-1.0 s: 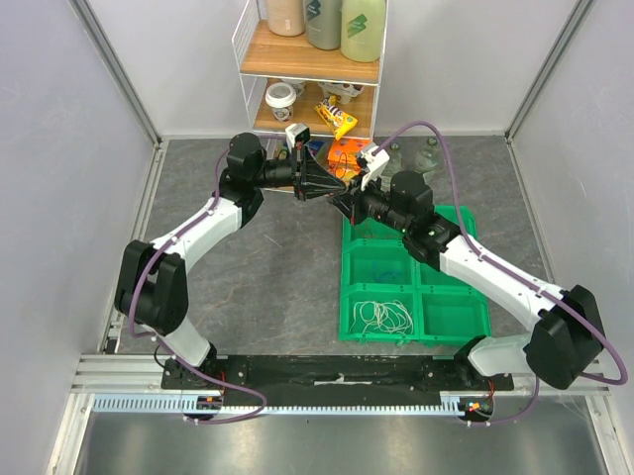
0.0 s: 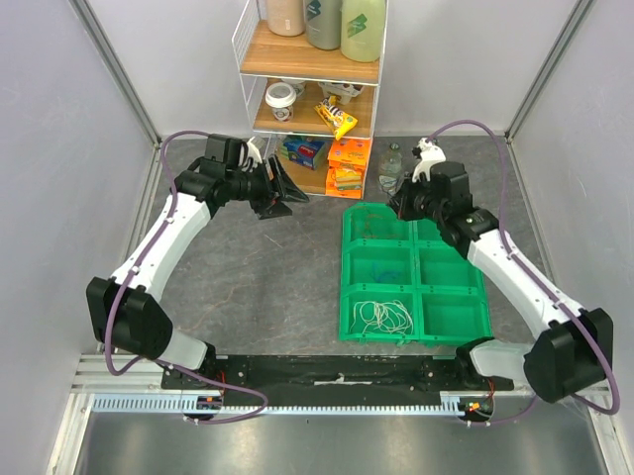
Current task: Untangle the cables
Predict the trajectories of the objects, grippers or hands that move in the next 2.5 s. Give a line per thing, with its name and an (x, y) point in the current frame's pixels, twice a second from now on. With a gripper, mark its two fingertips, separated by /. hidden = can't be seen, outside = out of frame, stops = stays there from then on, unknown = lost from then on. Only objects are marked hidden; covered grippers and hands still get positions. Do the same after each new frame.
thin black cable: (393, 193) (429, 206) (435, 221) (434, 227) stops
robot's left gripper: (292, 211)/(307, 200) (290, 211)/(305, 201) (288, 206)/(304, 198) (290, 201)/(306, 193) (287, 202)/(303, 194) (271, 192)/(290, 186)
robot's right gripper: (390, 202)/(390, 202) (425, 221)/(425, 221) (436, 232)/(436, 232) (430, 234)/(436, 238) (429, 224)/(447, 233) (443, 201)/(469, 211)

